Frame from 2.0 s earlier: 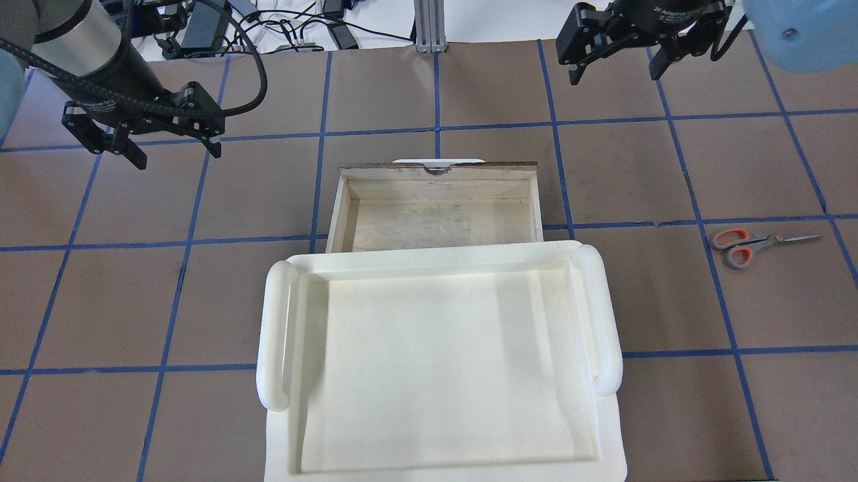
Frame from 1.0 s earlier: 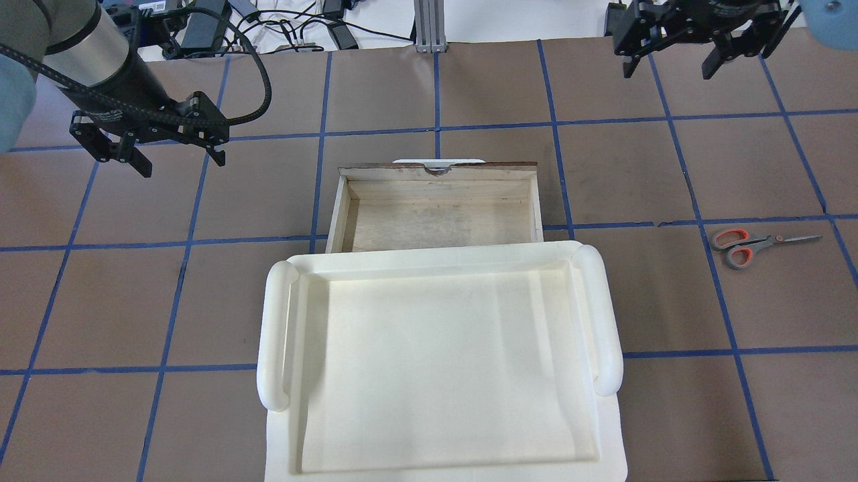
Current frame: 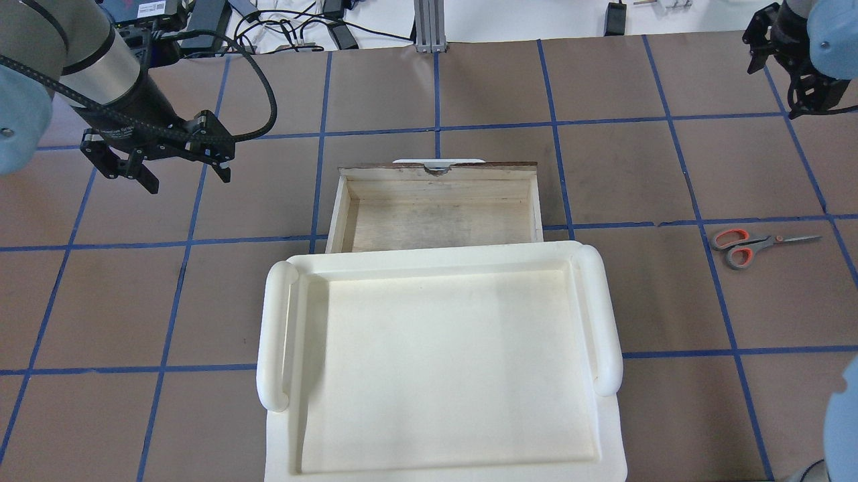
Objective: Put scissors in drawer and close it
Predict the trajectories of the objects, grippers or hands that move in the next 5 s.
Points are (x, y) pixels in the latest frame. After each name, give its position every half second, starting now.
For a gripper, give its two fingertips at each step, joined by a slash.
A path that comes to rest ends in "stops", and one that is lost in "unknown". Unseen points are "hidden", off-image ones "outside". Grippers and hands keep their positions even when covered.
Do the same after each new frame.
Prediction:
robot's right gripper: (760, 74)/(797, 116) (788, 127)/(809, 172) (779, 172)/(798, 216) (769, 192)/(789, 234) (767, 204)/(789, 242) (753, 207)/(778, 246) (751, 213)/(773, 247) (754, 222)/(771, 247) (754, 226)/(769, 249) stops

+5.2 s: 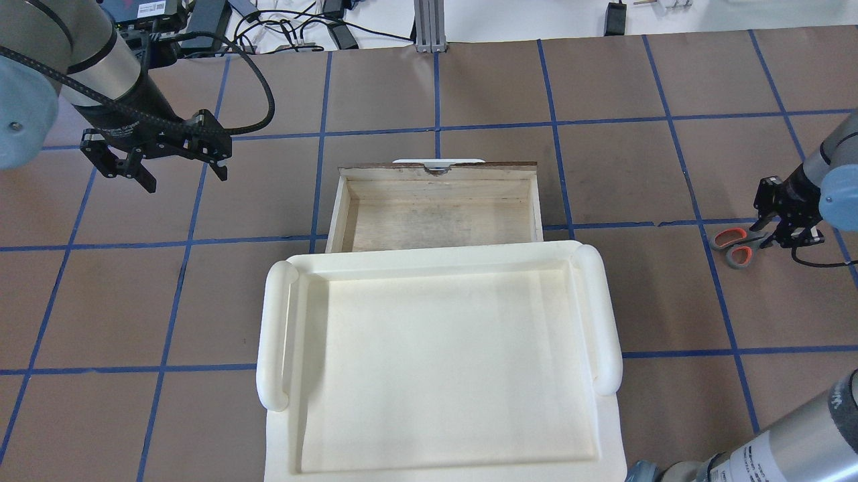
orange-handled scissors: (761, 245) (761, 245) (761, 245) (761, 245) (761, 245) (761, 245) (761, 242) (759, 239) (759, 237) (770, 217) (753, 175)
robot's left gripper: (156, 187)/(222, 176) (136, 176)/(205, 166) (129, 179)/(200, 170) (138, 180)/(208, 169) (136, 185)/(206, 174) (137, 187)/(209, 176) (156, 191)/(229, 183) stops
robot's right gripper: (756, 231)/(765, 245) (764, 232)/(764, 232) (773, 229)/(782, 240) (767, 208)/(794, 247) (755, 205)/(780, 245) (750, 210)/(776, 249) (749, 214)/(774, 251) (753, 227)/(764, 243) (755, 226)/(764, 240) (767, 210)/(776, 224) (763, 161)/(772, 177)

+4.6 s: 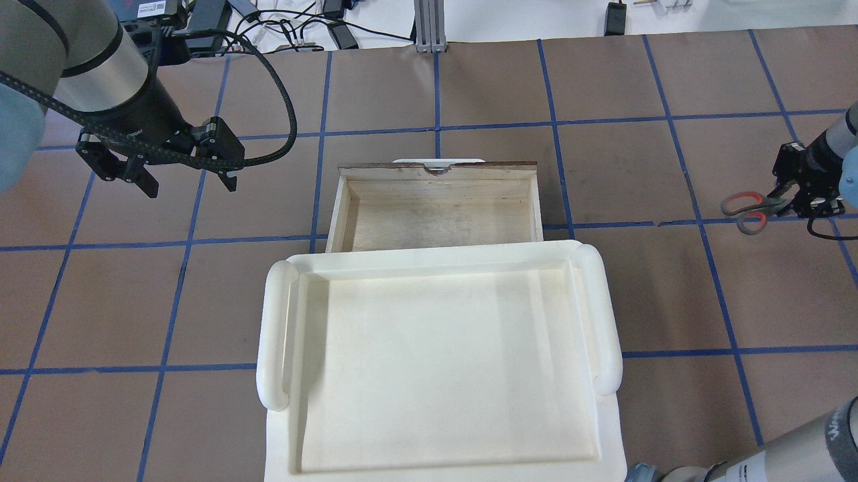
orange-handled scissors: (774, 210) (745, 161) (661, 145) (558, 141) (449, 177) (433, 199) (434, 214) (434, 229) (434, 241) stops
robot's left gripper: (159, 192)/(232, 186) (159, 193)/(231, 187) (159, 193)/(232, 187) (159, 194)/(231, 188) (161, 195)/(233, 189) (163, 197)/(235, 191) (161, 199)/(233, 192) (159, 204)/(232, 198) (160, 206)/(233, 199) (175, 191)/(248, 185) (220, 141)/(290, 136)
robot's right gripper: (773, 199)/(781, 213) (749, 148)/(758, 164) (640, 133)/(648, 150) (514, 141)/(519, 159) (443, 172)/(446, 190) (433, 193)/(435, 210) (435, 214)/(437, 230) (435, 230)/(436, 246) (431, 216)/(433, 254) (439, 169)/(444, 209) (560, 115)/(583, 156)

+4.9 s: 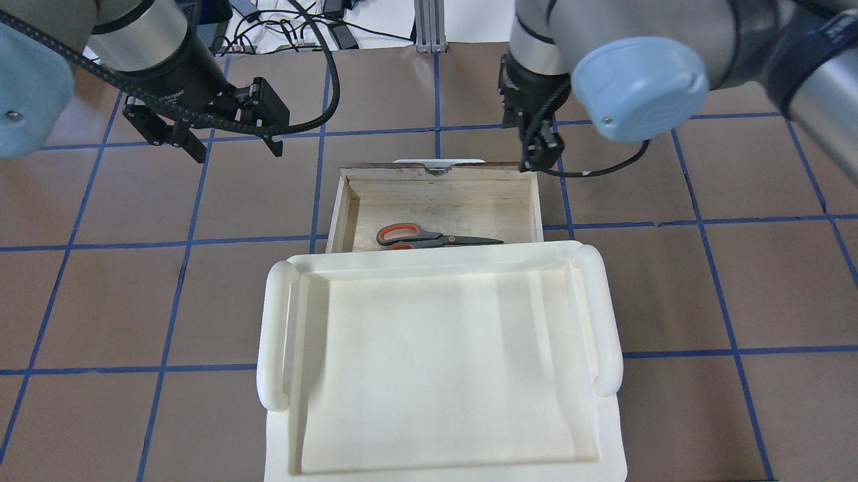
wooden drawer with white handle: (437, 216) (437, 216) (437, 216) (437, 216) (437, 216) (437, 216) (437, 217) (436, 222) (434, 226) (434, 233) (432, 246)
robot's left gripper: (214, 149)/(284, 143) (267, 103)/(331, 102) (325, 93)/(379, 97) (350, 110)/(398, 114) (368, 126)/(413, 129) (370, 148)/(415, 151) (371, 156)/(418, 159) (371, 161)/(419, 163) (368, 168)/(417, 170) (363, 175)/(414, 177) (368, 197)/(421, 198)
robot's right gripper: (536, 121)/(555, 162) (685, 89)/(746, 131) (691, 92)/(774, 112) (631, 102)/(715, 106) (616, 108)/(699, 110) (615, 126)/(696, 129) (615, 133)/(696, 136) stops

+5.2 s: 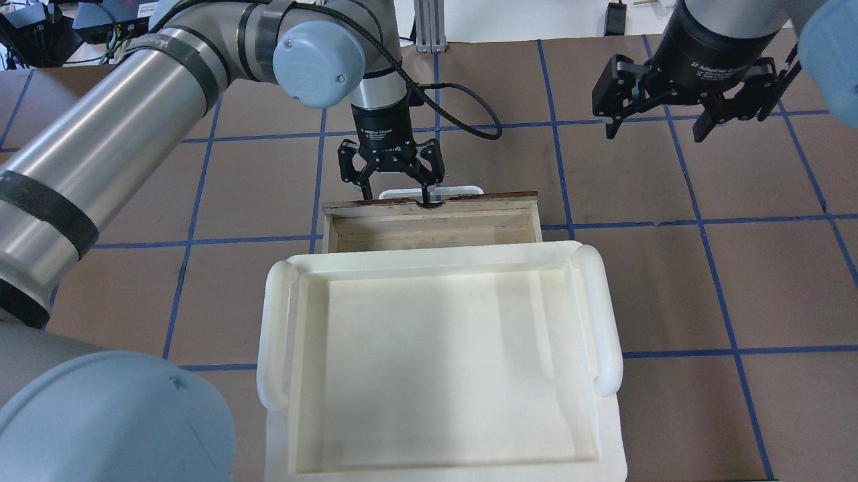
wooden drawer with white handle: (432, 252) (432, 253) (431, 257) (431, 270) (432, 283) (433, 307) (433, 312) hidden hidden hidden hidden
robot's left gripper: (371, 203)/(425, 203) (377, 174)/(429, 171) (380, 188)/(430, 186) (377, 210)/(428, 209) (380, 229)/(433, 226) (376, 244)/(431, 239) (374, 253)/(429, 248) (372, 259)/(427, 254) (370, 262)/(425, 257) (363, 244)/(418, 238) (283, 149)/(338, 136)
robot's right gripper: (611, 132)/(691, 135) (611, 133)/(690, 136) (610, 133)/(690, 136) (610, 133)/(689, 136) (609, 133)/(688, 137) (608, 133)/(688, 136) (608, 115)/(687, 119) (601, 80)/(679, 82) (601, 76)/(679, 78) (595, 75)/(672, 78) (593, 76)/(670, 79)

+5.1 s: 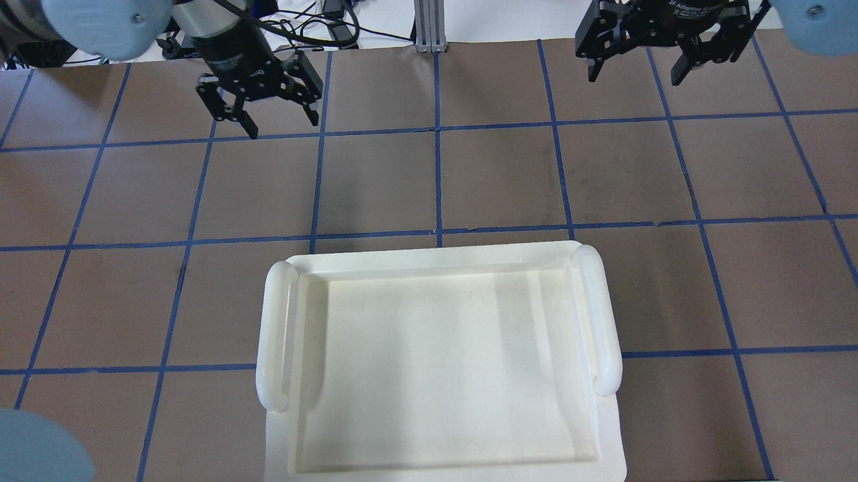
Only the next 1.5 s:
robot's left gripper: (260, 136)/(316, 124) (121, 92)/(191, 89) (89, 105)/(167, 103) (114, 117)/(189, 113)

